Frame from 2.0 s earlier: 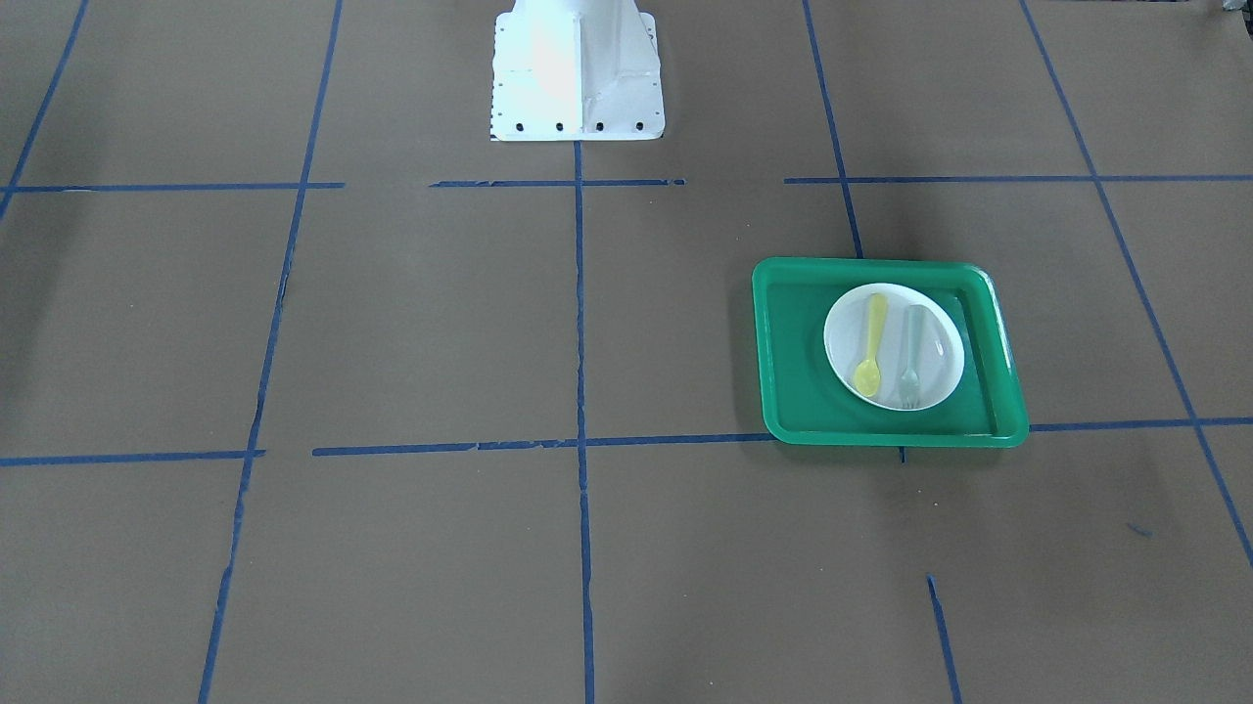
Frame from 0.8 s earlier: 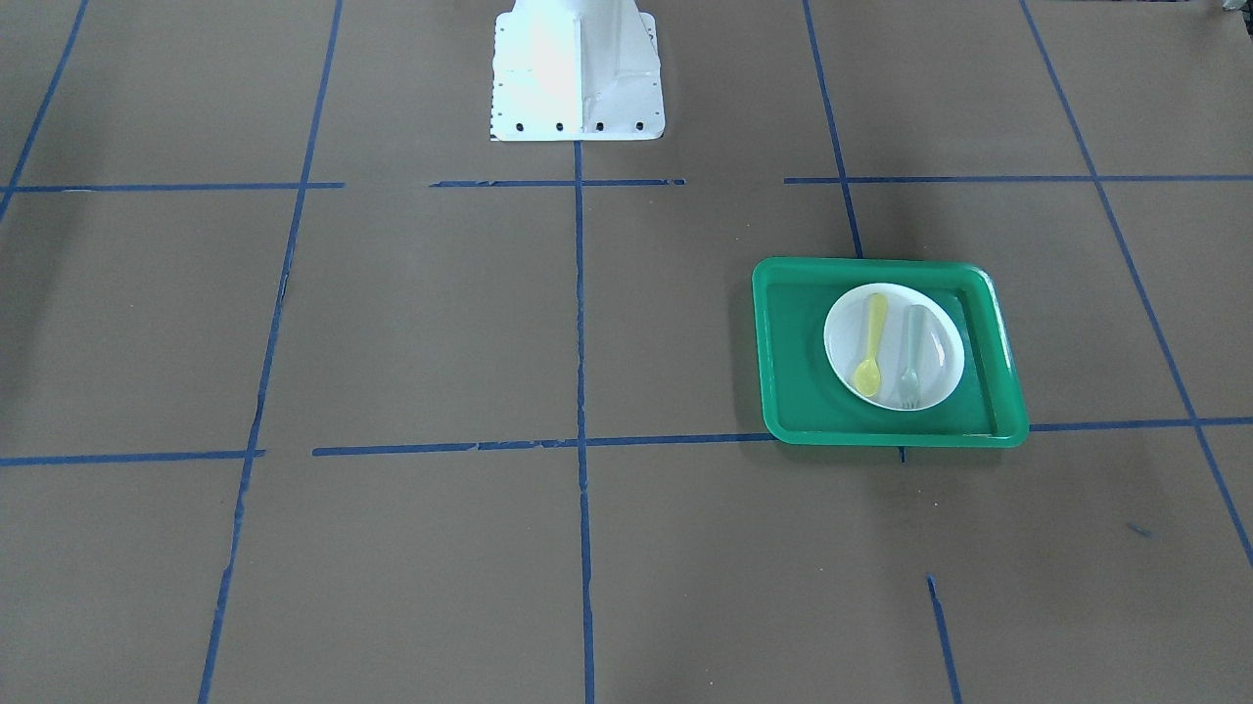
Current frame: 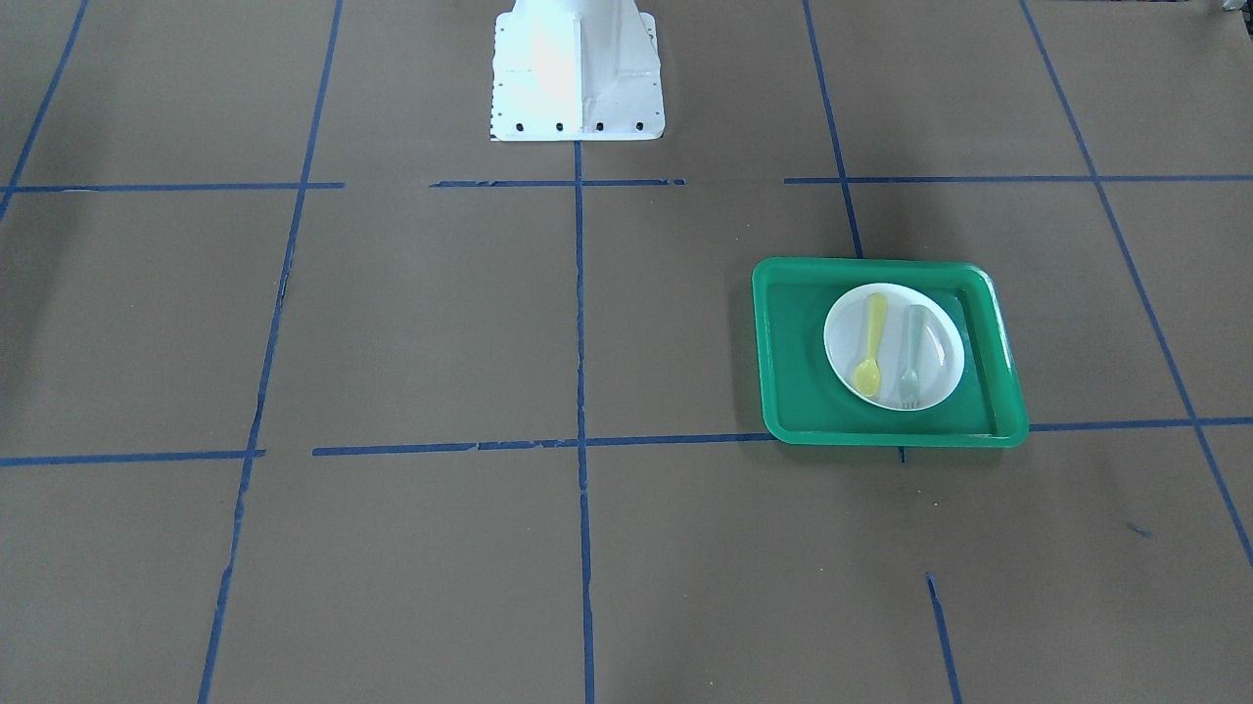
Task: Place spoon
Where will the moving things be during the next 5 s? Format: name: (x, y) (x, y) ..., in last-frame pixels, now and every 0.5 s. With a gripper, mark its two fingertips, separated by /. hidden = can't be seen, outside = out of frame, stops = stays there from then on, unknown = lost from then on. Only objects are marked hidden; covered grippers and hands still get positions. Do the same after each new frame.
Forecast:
robot's left gripper: outside (1169, 291)/(1092, 278) (1024, 307)/(954, 294) (943, 330)/(882, 315) (920, 343)/(865, 326) (907, 356)/(857, 340) (897, 360)/(848, 344) (889, 359)/(845, 345) stops

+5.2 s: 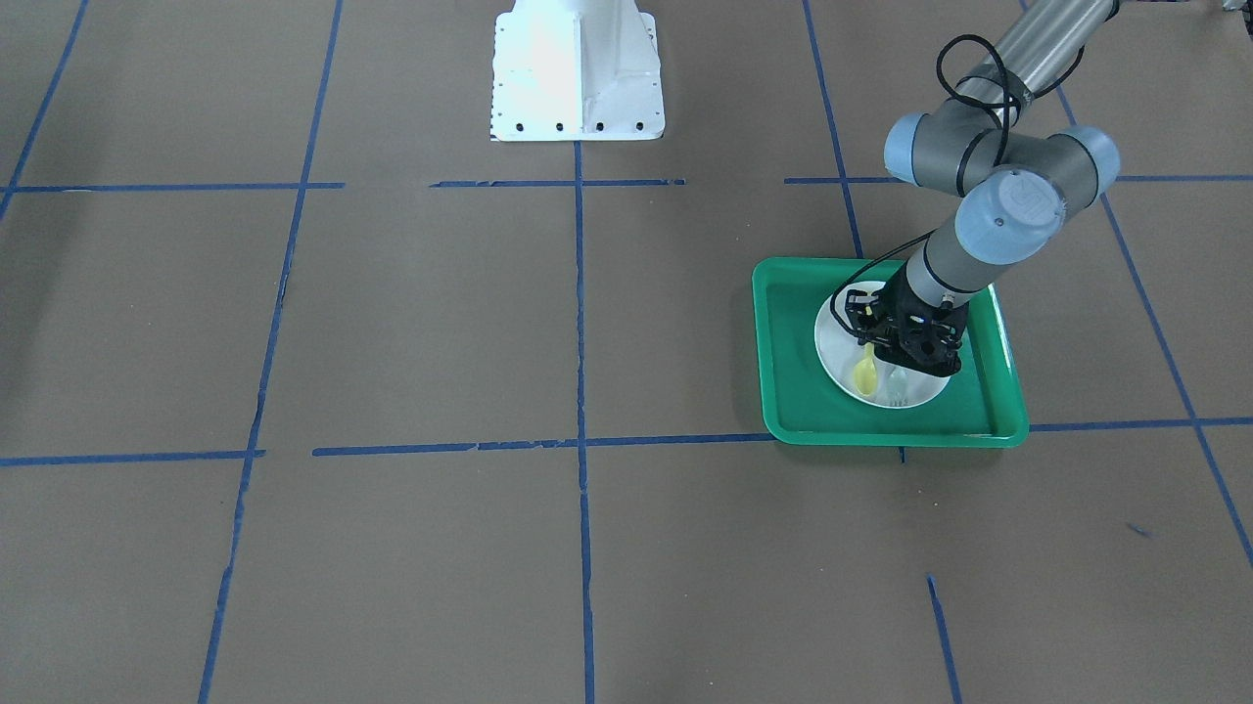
yellow spoon: (869, 346) (868, 345) (850, 343) (821, 342) (812, 345) (805, 348) (799, 350) stops
robot's left gripper: (871, 355)/(858, 351) (869, 353)/(857, 350) (850, 343)/(839, 342) (818, 345)/(807, 346) (809, 352)/(798, 353) (801, 353)/(789, 353) (796, 353)/(784, 353) (799, 353)/(781, 353) (815, 353)/(791, 353) (926, 374)/(894, 374) (1184, 377)/(1127, 374)

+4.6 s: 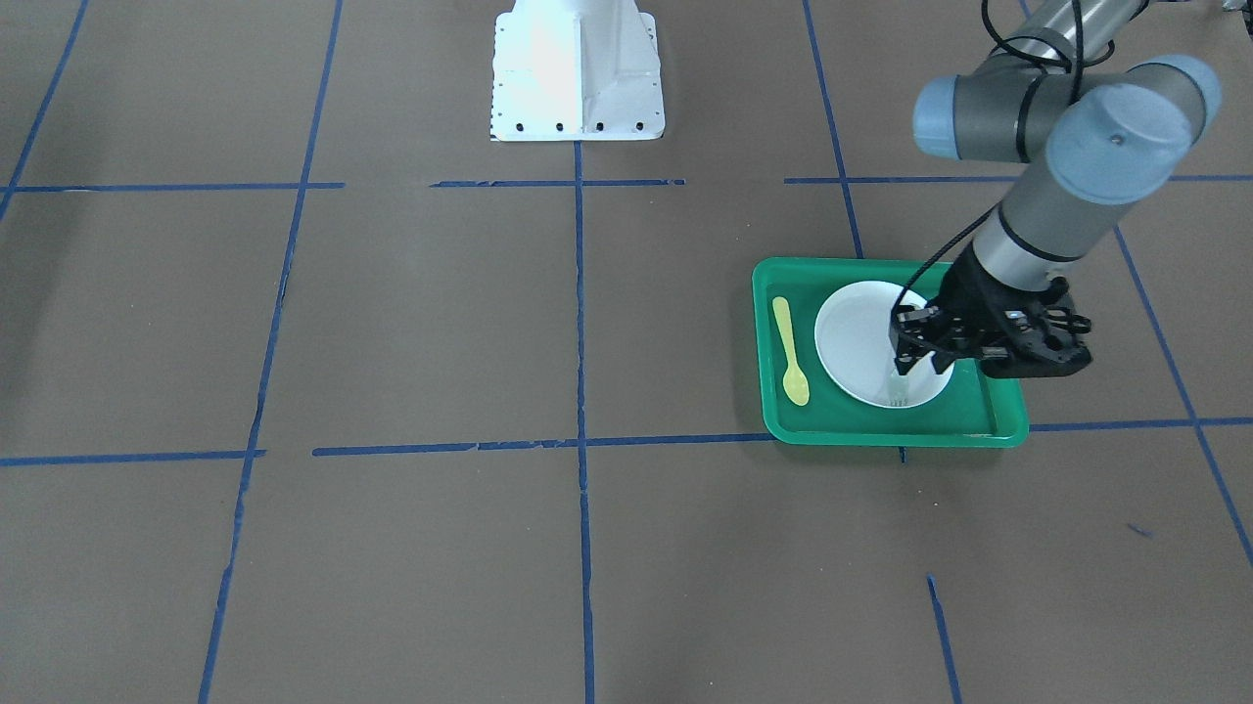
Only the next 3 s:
robot's left gripper: (976, 380)/(937, 380) outside/(1191, 369) outside outside outside outside outside

